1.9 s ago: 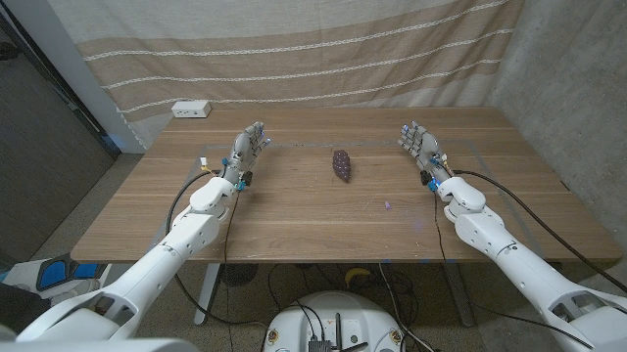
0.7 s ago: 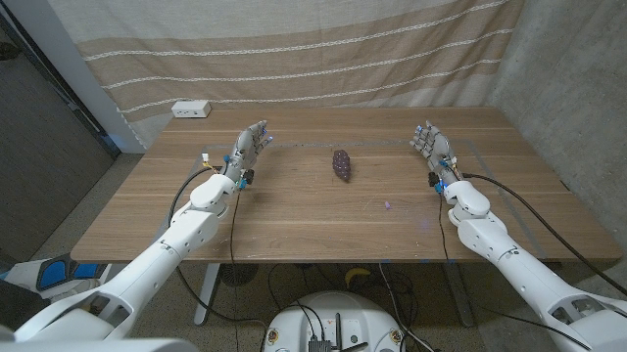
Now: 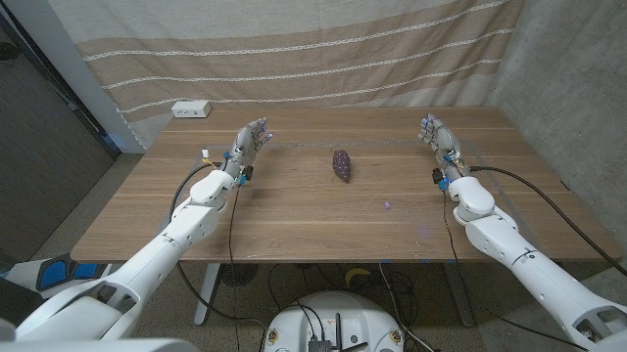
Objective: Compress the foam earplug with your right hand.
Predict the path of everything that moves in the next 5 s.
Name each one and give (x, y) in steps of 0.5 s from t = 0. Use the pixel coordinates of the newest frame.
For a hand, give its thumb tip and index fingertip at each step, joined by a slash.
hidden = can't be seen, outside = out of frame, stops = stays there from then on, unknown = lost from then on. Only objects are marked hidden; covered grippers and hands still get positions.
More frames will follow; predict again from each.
right robot hand: (424, 120)/(429, 114) (426, 116)/(429, 111) (427, 116)/(428, 111) (428, 115)/(428, 111) (429, 114)/(427, 110) (425, 117)/(428, 114) (421, 120)/(428, 118) (411, 126)/(422, 123) (405, 132)/(418, 127) (401, 138)/(416, 132) (400, 142)/(416, 137)

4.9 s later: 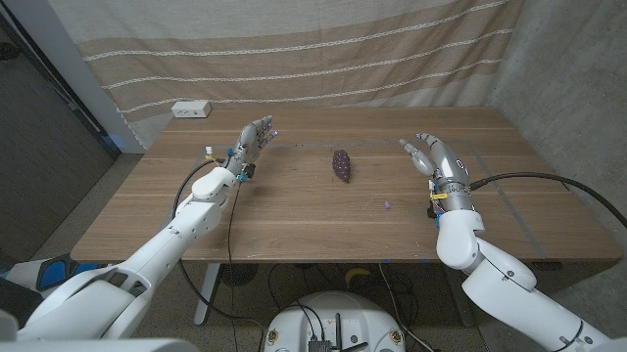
right robot hand: (401, 141)/(416, 136) (398, 149)/(415, 142) (395, 155)/(415, 147) (392, 160)/(414, 152) (390, 167)/(413, 158) (388, 173)/(409, 166) (385, 178)/(405, 172) (382, 183)/(402, 177) (380, 189)/(398, 181) (379, 191)/(397, 183) (377, 195)/(396, 185)

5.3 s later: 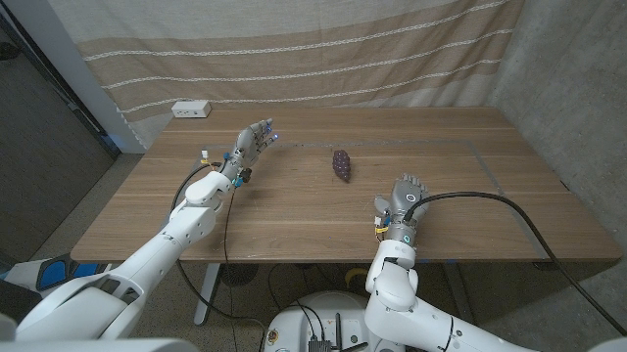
right robot hand: (375, 198)/(395, 187) (374, 200)/(393, 191) (375, 201)/(392, 194) (376, 204)/(391, 196) (378, 206)/(390, 198) (381, 206)/(389, 201) (384, 206)/(389, 201) (385, 205)/(389, 200) (385, 204)/(389, 200) (387, 199)/(390, 196) (389, 193)/(391, 190)

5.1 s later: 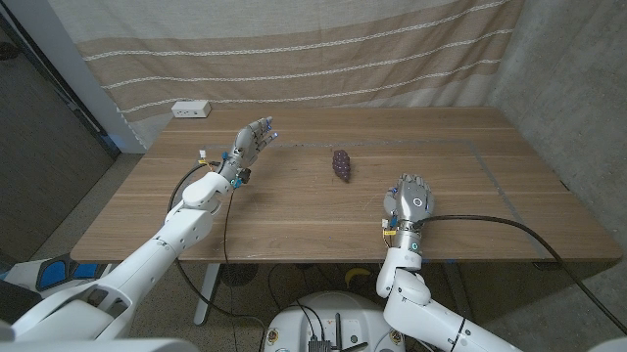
small purple foam earplug: hidden hidden hidden (398, 178) (398, 173) (399, 169) (398, 165) (398, 161) (397, 158) stops
right robot hand: (389, 192)/(392, 189) (393, 186)/(394, 182) (396, 181)/(396, 178) (399, 176)/(398, 173) (400, 172)/(399, 169) (402, 168)/(398, 165) (401, 164)/(398, 161) (401, 160)/(398, 157) (400, 157)/(397, 153) (398, 155)/(394, 149) (398, 154)/(393, 147)

